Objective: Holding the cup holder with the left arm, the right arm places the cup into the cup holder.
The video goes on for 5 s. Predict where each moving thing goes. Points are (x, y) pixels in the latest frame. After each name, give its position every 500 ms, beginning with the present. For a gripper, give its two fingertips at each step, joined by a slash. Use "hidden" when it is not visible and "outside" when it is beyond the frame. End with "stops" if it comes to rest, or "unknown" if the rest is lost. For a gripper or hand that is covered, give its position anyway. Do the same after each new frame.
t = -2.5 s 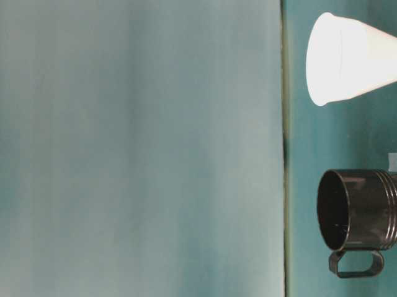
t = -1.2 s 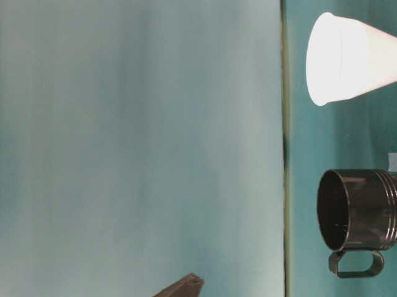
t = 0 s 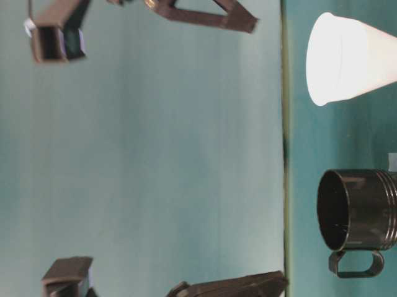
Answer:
robot's left gripper: (266, 273)/(267, 274) (293, 268)/(294, 269) (293, 272)/(294, 273) (285, 270)/(294, 278) (285, 261)/(322, 295) (298, 262)/(336, 296) (322, 261)/(364, 292) (340, 246)/(384, 268) (351, 241)/(395, 258) (352, 241)/(396, 258) (359, 242)/(388, 253)
robot's right gripper: (250, 30)/(250, 30) (287, 45)/(287, 45) (289, 43)/(287, 43) (313, 46)/(291, 42) (318, 55)/(292, 51) (321, 67)/(295, 61) (335, 68)/(306, 62) (342, 67)/(312, 62) (347, 71)/(316, 65) (347, 70)/(316, 64) (350, 69)/(327, 65)

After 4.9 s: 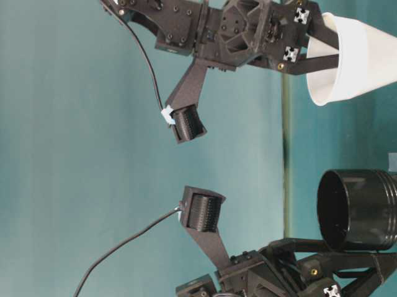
white paper cup: (352, 59) (350, 60) (349, 60) (347, 53) (341, 40) (279, 19) (185, 31) (157, 50) (160, 71) (204, 71) (218, 64)
black metal cup holder with handle: (364, 215) (361, 209) (358, 200) (349, 188) (336, 177) (296, 149) (277, 136) (264, 110) (255, 82) (264, 77) (265, 72)
robot's left gripper: (355, 241)/(389, 254) (372, 250)/(384, 256) (361, 233)/(373, 238) (361, 230)/(373, 234) (332, 216)/(343, 220) (301, 188)/(312, 190) (284, 176)/(294, 177) (275, 142)/(284, 141) (265, 121)/(274, 119) (270, 118)/(280, 117) (267, 115)/(276, 114)
robot's right gripper: (355, 67)/(325, 62) (340, 72)/(336, 71) (340, 72)/(338, 71) (341, 60)/(340, 60) (327, 52)/(326, 51) (272, 29)/(271, 29) (177, 33)/(177, 32) (135, 65)/(136, 64) (160, 80)/(161, 80) (201, 82)/(201, 82) (211, 77)/(211, 76)

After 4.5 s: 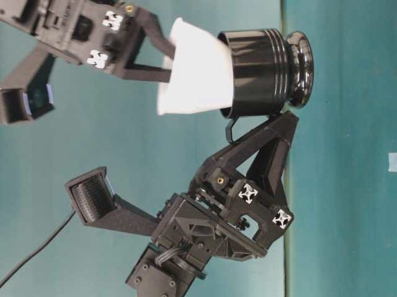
white paper cup: (204, 71) (218, 64) (235, 56) (262, 56) (300, 63) (322, 82) (329, 115) (332, 132) stops
black metal cup holder with handle: (264, 77) (265, 72) (273, 71) (295, 75) (334, 86) (360, 101) (373, 123) (377, 135) stops
robot's left gripper: (270, 118)/(280, 117) (266, 115)/(276, 114) (266, 114)/(275, 113) (274, 116)/(284, 115) (322, 134)/(333, 133) (343, 139)/(355, 138) (372, 168)/(384, 168) (381, 177)/(394, 178) (362, 178)/outside (348, 190)/(390, 195) (322, 200)/(358, 207)
robot's right gripper: (201, 82)/(201, 82) (211, 77)/(211, 76) (217, 71)/(215, 63) (190, 74)/(194, 64) (184, 55)/(193, 46) (181, 75)/(195, 60) (193, 70)/(205, 57) (196, 69)/(208, 55) (202, 65)/(213, 52) (212, 58)/(222, 47) (212, 58)/(221, 47)

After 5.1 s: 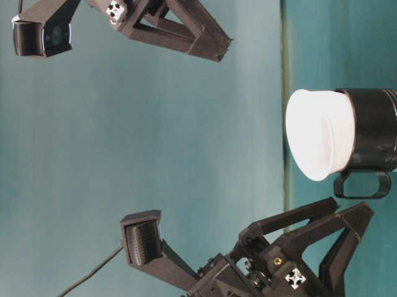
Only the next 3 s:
robot's left gripper: (319, 200)/(355, 207) (311, 206)/(344, 214) (301, 215)/(331, 224) stops
robot's right gripper: (212, 58)/(221, 47) (214, 57)/(223, 46) (212, 61)/(221, 49) (227, 51)/(231, 44) (236, 37)/(226, 48) (234, 37)/(225, 48) (239, 35)/(229, 47)

